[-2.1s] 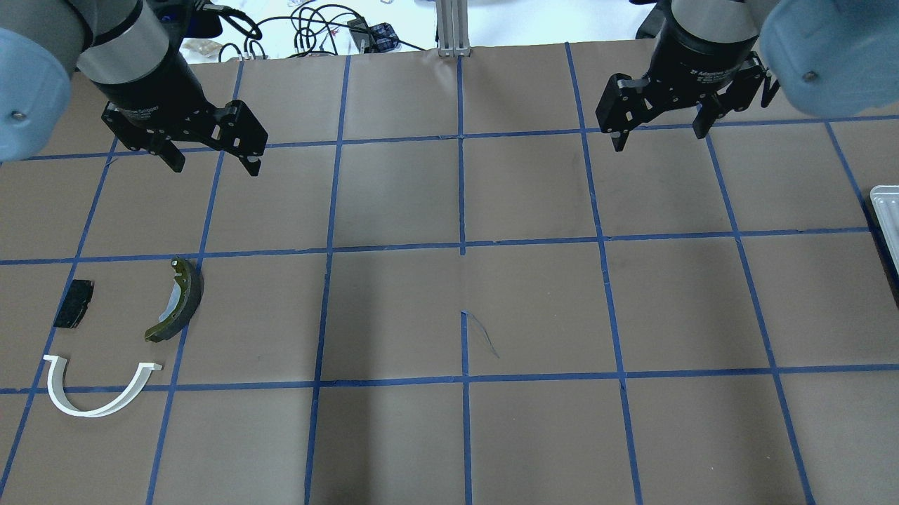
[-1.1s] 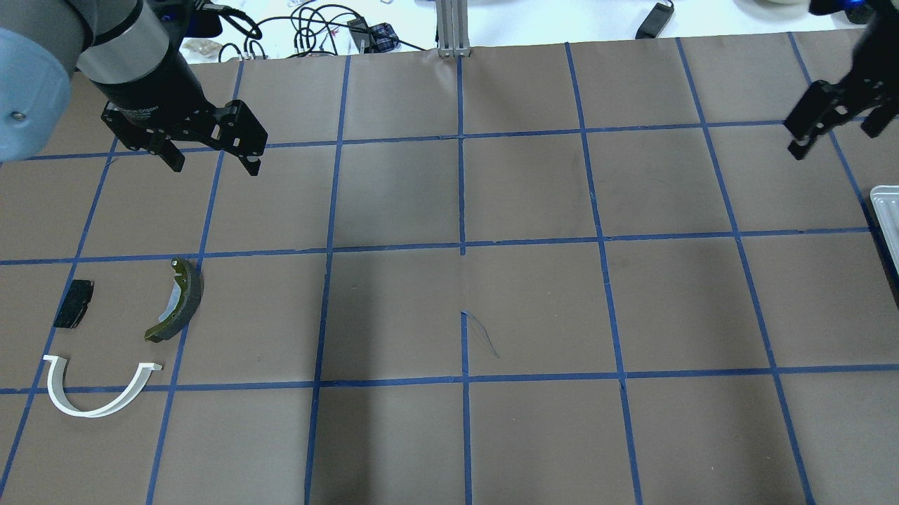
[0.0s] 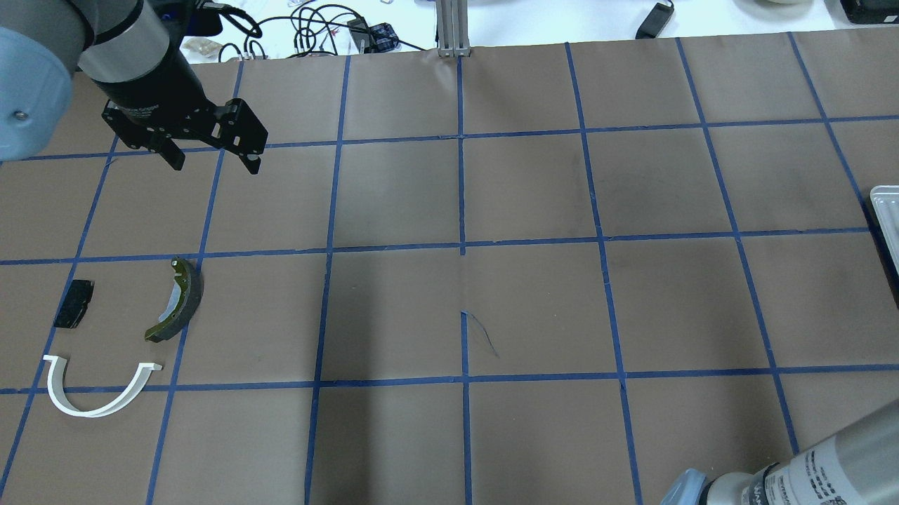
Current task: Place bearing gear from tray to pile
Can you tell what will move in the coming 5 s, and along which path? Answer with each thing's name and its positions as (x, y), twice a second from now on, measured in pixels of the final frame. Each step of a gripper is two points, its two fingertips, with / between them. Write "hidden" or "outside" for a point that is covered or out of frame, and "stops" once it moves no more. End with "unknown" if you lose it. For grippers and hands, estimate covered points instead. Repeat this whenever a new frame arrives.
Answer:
small black bearing gear: hidden hidden hidden hidden hidden hidden hidden hidden (781, 221) (634, 240) (494, 260)
robot's right gripper: outside outside outside outside outside outside outside outside (799, 203)/(804, 192) (628, 210)/(638, 201) (492, 261)/(505, 255)

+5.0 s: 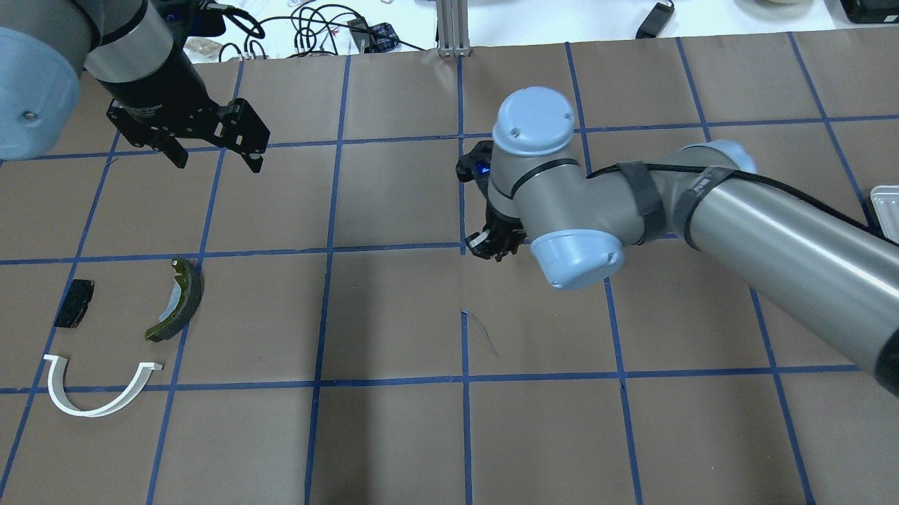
small black bearing gear: (497, 258) (445, 286) (424, 296) (424, 296) (424, 296) (424, 296) (424, 296) (424, 296) (424, 296) (424, 296) (415, 280)
robot's left gripper: (189, 164)/(257, 167) (193, 166)/(260, 170) (195, 166)/(262, 170) (227, 191)/(290, 192) (330, 245)/(387, 242) (384, 272)/(438, 269) (400, 283)/(450, 281) (410, 289)/(443, 288) (410, 294)/(441, 293) (412, 298)/(437, 297) (416, 289)/(429, 288)
robot's right gripper: (499, 257)/(511, 251) (428, 298)/(441, 293) (435, 269)/(467, 262) (552, 177)/(605, 174) (732, 151)/(786, 155) (883, 193)/outside outside outside outside outside outside

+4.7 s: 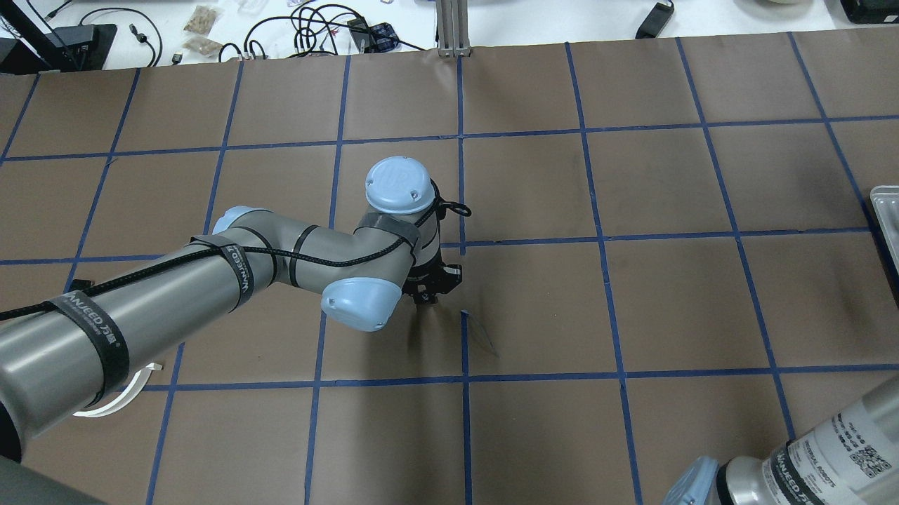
small black bearing gear: (424, 296) (409, 270) (314, 200) (189, 204) (111, 241) (125, 279) (136, 297) (139, 299) stops
small black bearing gear: hidden hidden hidden hidden (792, 155) (617, 170) (472, 231) (441, 251) (419, 268) (413, 272) (413, 272)
robot's left gripper: (418, 298)/(431, 297) (406, 270)/(419, 270) (313, 191)/(327, 191) (165, 194)/(179, 194) (108, 241)/(120, 241) (122, 279)/(134, 279) (135, 297)/(147, 297) (120, 296)/(152, 296) (86, 250)/(138, 247) (177, 181)/(234, 178) (301, 193)/(357, 191)
robot's right gripper: outside outside outside outside (795, 150)/(809, 147) (615, 161)/(628, 159) (471, 228)/(485, 226) (415, 271)/(428, 269) (412, 226)/(453, 221) (488, 164)/(549, 163) (575, 146)/(648, 144)

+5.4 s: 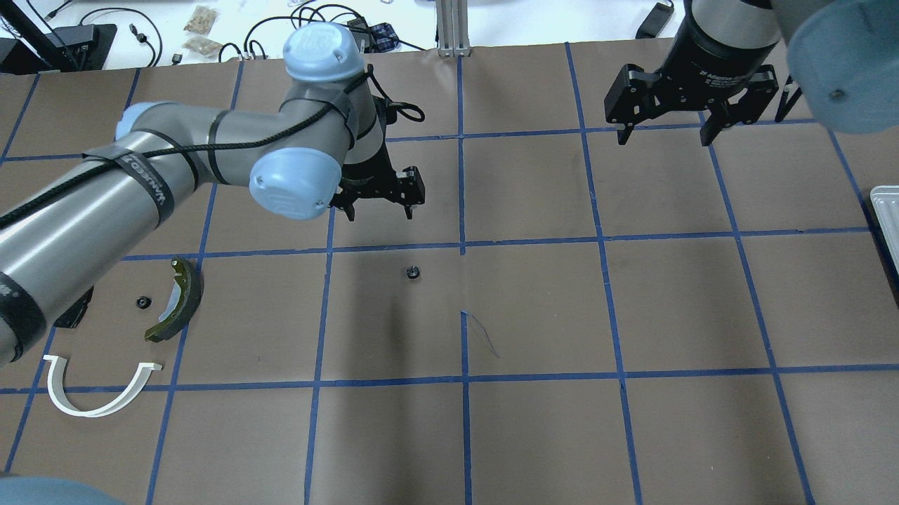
small black bearing gear: (413, 272) (413, 272) (413, 272) (413, 272) (411, 268) (354, 218) (256, 180) (162, 215) (105, 267) (118, 291) (120, 301)
robot's left gripper: (356, 218)/(408, 216) (386, 255)/(435, 252) (391, 269)/(436, 267) (397, 274)/(431, 273) (407, 271)/(420, 270) (357, 219)/(370, 218) (238, 176)/(251, 176) (126, 221)/(138, 220) (104, 271)/(115, 270) (121, 293)/(131, 293) (117, 301)/(127, 301)
robot's right gripper: (624, 140)/(701, 141) (624, 157)/(698, 154) (623, 165)/(697, 158) (625, 153)/(700, 148) stops

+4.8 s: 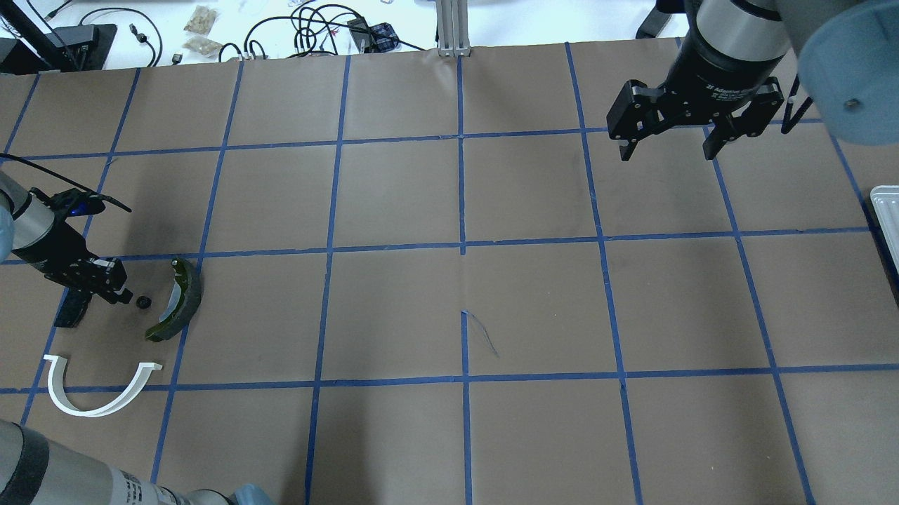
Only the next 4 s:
robot's left gripper: (118, 300)/(129, 300) (116, 302)/(126, 302) (101, 302)/(127, 302) (78, 275)/(124, 271) (84, 201)/(139, 202) (142, 167)/(204, 171) (202, 181)/(267, 184) (202, 197)/(268, 203) (202, 201)/(268, 207)

